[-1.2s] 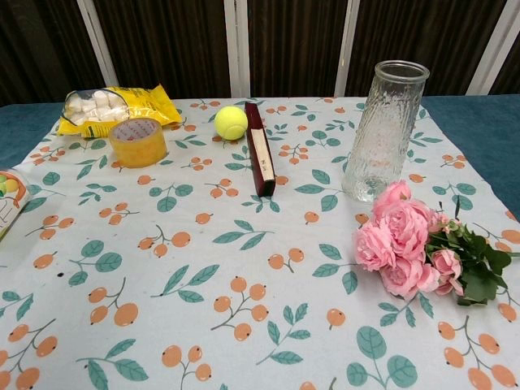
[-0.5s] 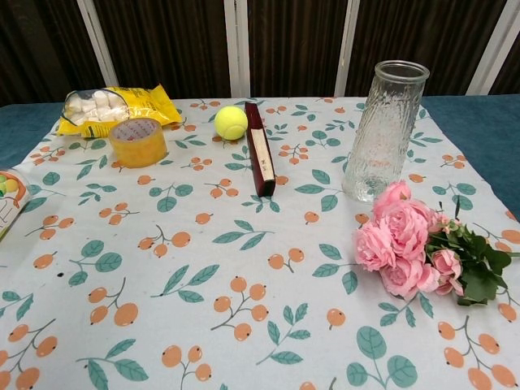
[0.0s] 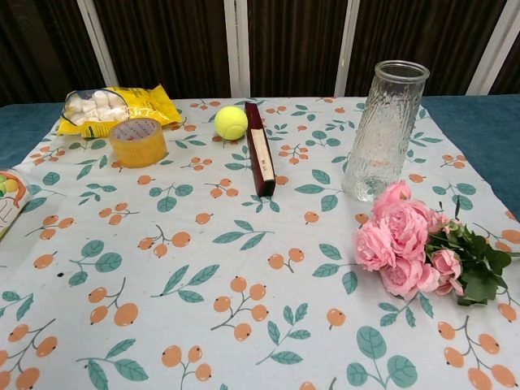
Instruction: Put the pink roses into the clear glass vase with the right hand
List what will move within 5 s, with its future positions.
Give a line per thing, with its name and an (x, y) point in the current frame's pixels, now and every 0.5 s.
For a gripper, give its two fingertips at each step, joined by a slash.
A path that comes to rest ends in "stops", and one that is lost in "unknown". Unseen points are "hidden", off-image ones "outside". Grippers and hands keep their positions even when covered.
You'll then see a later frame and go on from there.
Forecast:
pink rose bouquet: (431, 245) (431, 245) (430, 245) (441, 207) (467, 122) hidden (493, 27) (443, 21) (425, 23) (429, 29) (425, 42)
robot gripper with orange fingertips: outside (451, 187)/(490, 282) (429, 215)/(456, 283) (432, 200)/(442, 243) (453, 126)/(457, 167) outside outside outside outside outside (411, 11)/(415, 8)

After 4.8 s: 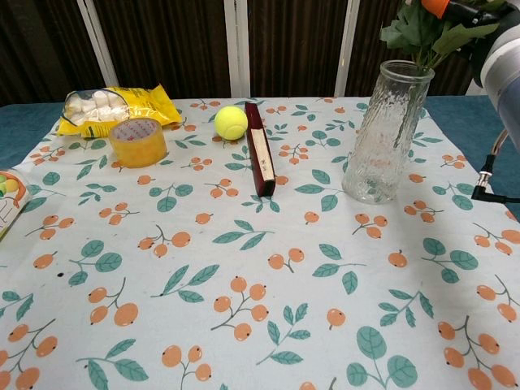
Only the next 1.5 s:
pink rose bouquet: (429, 37) (419, 50) (412, 53) (409, 54)
robot gripper with orange fingertips: (417, 3)/(422, 0) (403, 23)/(404, 19) (397, 29)/(385, 37) (395, 34)/(377, 51)

